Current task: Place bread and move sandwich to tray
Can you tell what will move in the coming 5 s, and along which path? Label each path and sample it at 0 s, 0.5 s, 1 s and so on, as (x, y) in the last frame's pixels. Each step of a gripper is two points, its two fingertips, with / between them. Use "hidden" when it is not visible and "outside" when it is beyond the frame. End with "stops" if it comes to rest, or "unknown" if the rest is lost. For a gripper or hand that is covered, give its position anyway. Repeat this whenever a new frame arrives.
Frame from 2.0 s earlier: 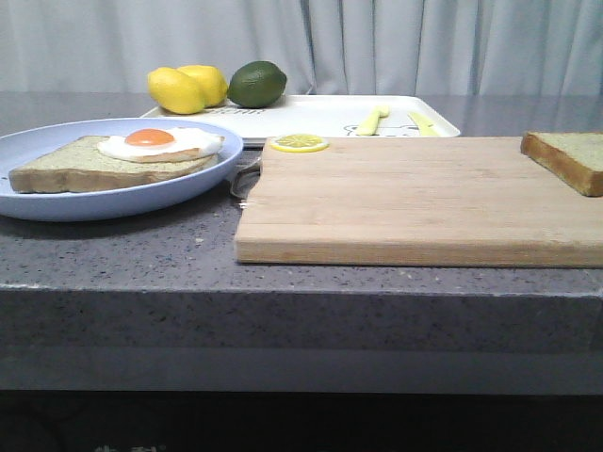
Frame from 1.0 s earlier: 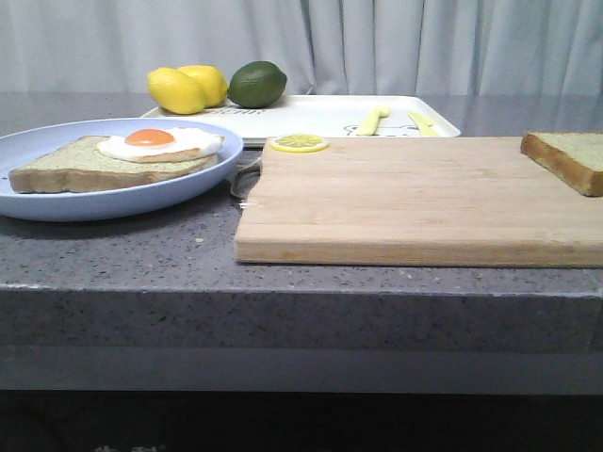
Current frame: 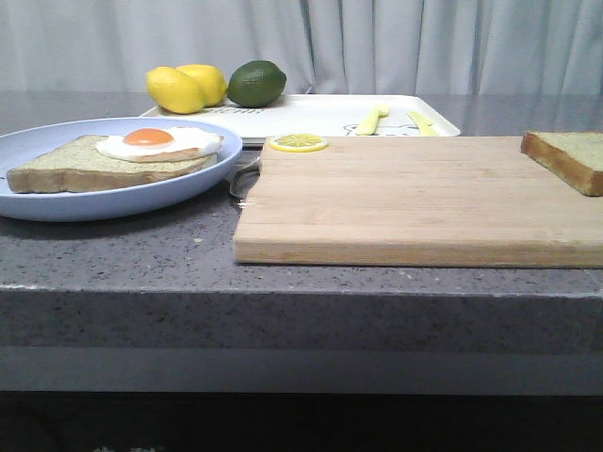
plain bread slice: (592, 161) (592, 161) (592, 161) (592, 161) (592, 161) (592, 161) (593, 140) hidden (100, 77) (112, 117) (113, 125)
right gripper: outside outside outside outside outside outside outside outside (148, 34)/(175, 51) (164, 76)/(189, 95) (177, 75)/(209, 106)

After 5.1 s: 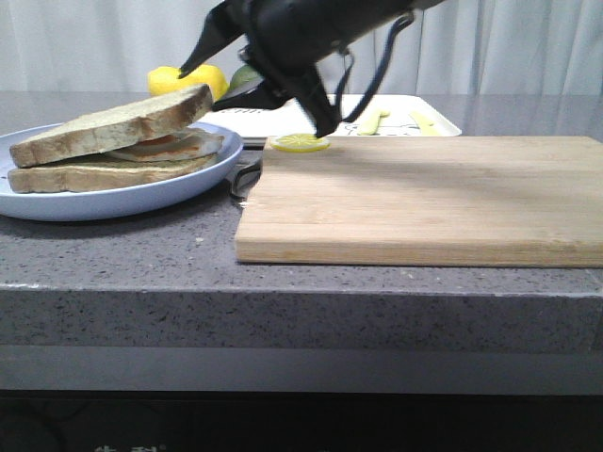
plain bread slice: (113, 126) (114, 130) (114, 130) (114, 130) (114, 130) (114, 130) (114, 130) (114, 130) (114, 120) (162, 104) (218, 90)
light blue plate: (102, 170) (102, 170) (102, 170) (102, 170) (102, 170) (102, 170) (102, 170) (102, 170) (99, 160) (149, 138) (207, 122)
bread slice with fried egg: (114, 163) (114, 163) (114, 163) (114, 163) (114, 163) (114, 163) (114, 163) (114, 163) (112, 154) (159, 132) (217, 116)
left gripper: outside outside outside outside outside outside (28, 158)/(0, 184) (8, 173)/(0, 186) (4, 148)/(0, 163) (63, 122)/(57, 134) (131, 114)/(121, 125)

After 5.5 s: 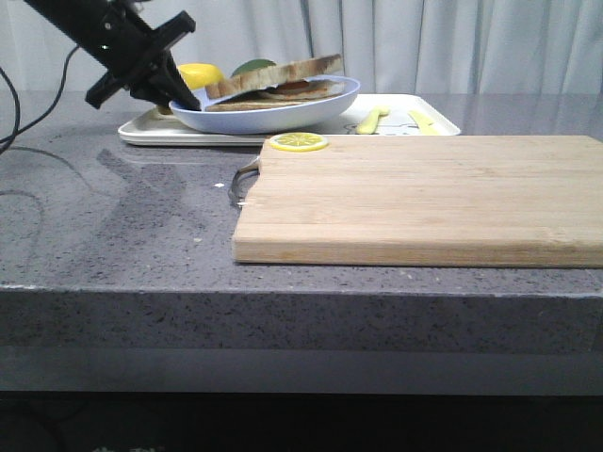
plain bread slice: (274, 76) (280, 80) (285, 84) stops
light blue plate: (265, 106) (269, 109) (274, 111) stops
bread slice with fried egg: (274, 100) (279, 102) (284, 105) stops
left gripper: (200, 106)/(185, 115) (190, 82)/(178, 91) (181, 57)/(171, 67) (175, 41)/(167, 52) outside outside outside outside outside outside outside

